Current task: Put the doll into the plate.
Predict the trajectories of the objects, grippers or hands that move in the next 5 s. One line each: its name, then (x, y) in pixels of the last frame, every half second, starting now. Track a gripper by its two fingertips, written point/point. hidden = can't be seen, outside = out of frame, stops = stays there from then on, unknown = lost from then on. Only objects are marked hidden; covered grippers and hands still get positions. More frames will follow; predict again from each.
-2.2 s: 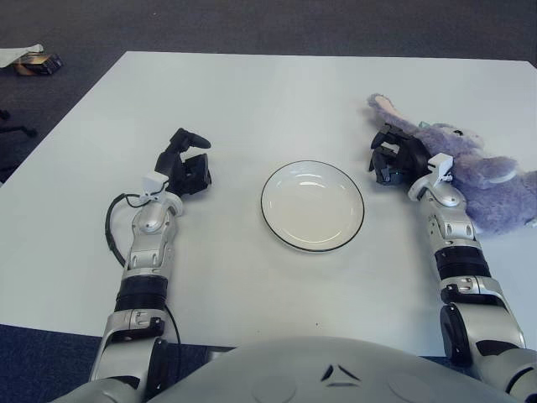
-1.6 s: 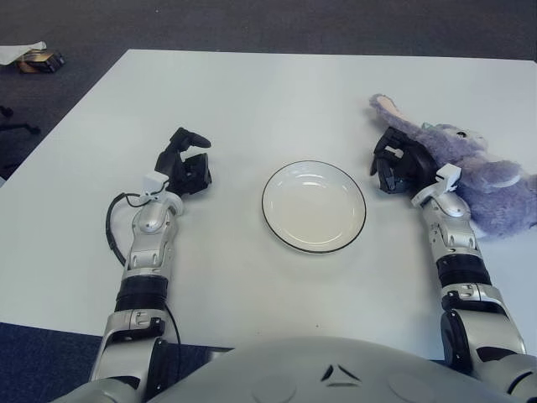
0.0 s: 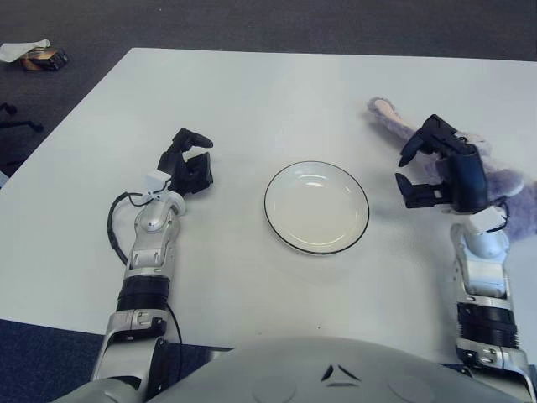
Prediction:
purple plush rabbit: (482, 181) (480, 181) (479, 181) (479, 181) (479, 181) (479, 181) (479, 181) (480, 178) (483, 172) (485, 166) (487, 164)
right gripper: (397, 174)/(399, 165) (413, 178)/(418, 161) (430, 182)/(438, 154) (452, 190)/(463, 128) (464, 191)/(478, 109) (471, 196)/(482, 114) (467, 191)/(475, 123) (460, 182)/(468, 128) (456, 173)/(469, 125) (455, 167)/(473, 122) (457, 165)/(476, 124)

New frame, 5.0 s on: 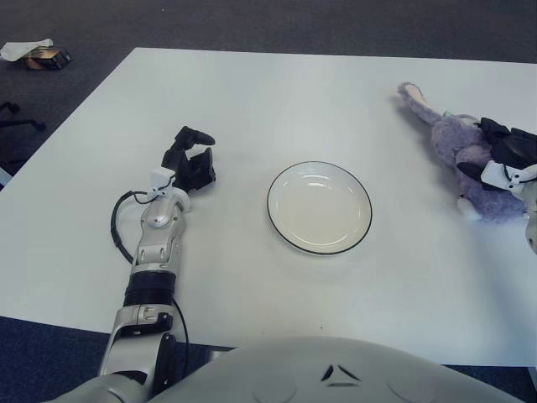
purple plush rabbit: (487, 164) (488, 162) (488, 158) (485, 155) (483, 151) (479, 149) stops
right gripper: (457, 165)/(477, 124) (460, 165)/(483, 118) (460, 160)/(489, 105) (455, 153)/(482, 99) (442, 146)/(463, 98) (429, 141)/(445, 97) (414, 137)/(422, 97) (394, 137)/(396, 100) (378, 137)/(377, 100) (374, 129)/(373, 91) (384, 117)/(385, 71)

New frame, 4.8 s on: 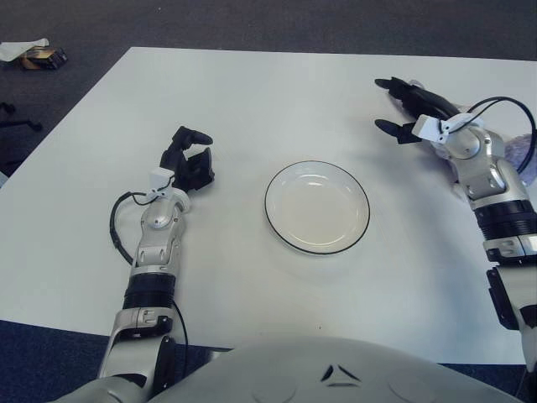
purple plush rabbit: (477, 146) (479, 147) (479, 147) (479, 147) (479, 147) (479, 147) (479, 147) (479, 145) (478, 144) (476, 142) (465, 136)
right gripper: (375, 123)/(375, 81) (401, 118)/(403, 67) (431, 132)/(434, 76) (457, 152)/(461, 93) (466, 162)/(474, 104) (470, 168)/(481, 110) (476, 175)/(488, 119) (478, 175)/(493, 126) (480, 176)/(497, 134) (479, 175)/(498, 137) (466, 169)/(486, 127)

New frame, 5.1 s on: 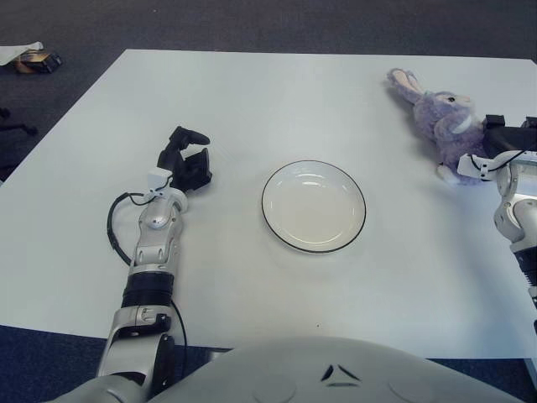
purple plush rabbit: (462, 134) (456, 132) (443, 129) (412, 126) (383, 119) (356, 113) (343, 111) (328, 109) (321, 108) (319, 107) (310, 102)
left gripper: (206, 149)/(209, 142) (206, 149)/(209, 142) (204, 149)/(208, 143) (207, 148)/(210, 141) (210, 148)/(213, 140) (224, 151)/(224, 138) (243, 161)/(235, 137) (250, 151)/(237, 111) (261, 135)/(251, 75) (262, 131)/(256, 57) (271, 130)/(268, 50)
right gripper: (463, 168)/(483, 125) (453, 164)/(475, 123) (450, 162)/(461, 119) (429, 157)/(429, 113) (406, 147)/(402, 103) (383, 135)/(374, 94) (371, 131)/(358, 93) (357, 127)/(343, 91) (351, 127)/(335, 90) (349, 125)/(332, 88) (342, 120)/(325, 83)

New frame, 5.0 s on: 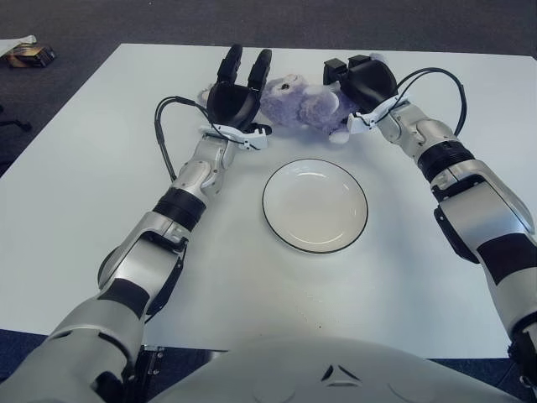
purple plush rabbit: (310, 102) (305, 97) (303, 94) (304, 93) (304, 95) (307, 93) (310, 93) (315, 99) (319, 116) (315, 125) (311, 131)
left gripper: (271, 130)/(268, 50) (281, 134)/(279, 53) (287, 136)/(279, 55) (290, 131)/(277, 49) (290, 125)/(276, 42) (294, 118)/(282, 51) (296, 114)/(288, 58) (296, 118)/(295, 65) (295, 133)/(301, 82) (286, 145)/(294, 94) (277, 151)/(287, 99)
right gripper: (342, 120)/(325, 83) (338, 115)/(320, 76) (336, 113)/(318, 73) (337, 112)/(319, 72) (338, 114)/(320, 73) (340, 116)/(323, 74) (342, 116)/(326, 73) (347, 124)/(331, 79) (353, 141)/(337, 94) (351, 149)/(334, 102) (349, 156)/(330, 107)

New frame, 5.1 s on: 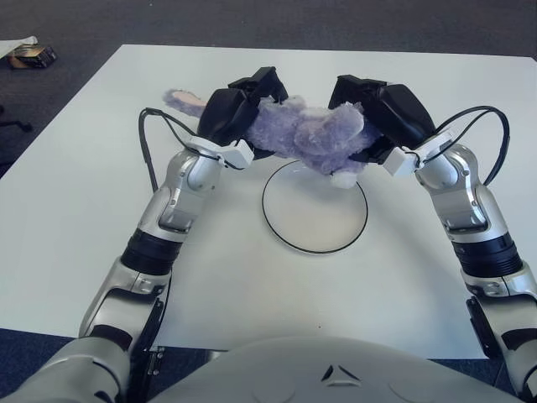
purple plush rabbit: (310, 132) (312, 142) (313, 153) (314, 163) (319, 170) (323, 178) (325, 184) (328, 187) (332, 190) stops
left gripper: (275, 152)/(286, 100) (272, 164)/(285, 113) (269, 175)/(284, 126) (267, 185)/(285, 137) (270, 193)/(289, 147) (271, 202)/(293, 156) (275, 207)/(293, 161) (281, 209)/(294, 163) (279, 209)/(293, 163) (274, 194)/(289, 155) (268, 179)/(286, 148)
right gripper: (349, 157)/(330, 107) (354, 164)/(331, 117) (358, 172)/(332, 126) (361, 179)/(332, 136) (365, 184)/(336, 142) (371, 189)/(339, 148) (372, 195)/(343, 144) (377, 198)/(337, 142) (382, 195)/(335, 135) (391, 190)/(339, 131) (398, 186)/(343, 129)

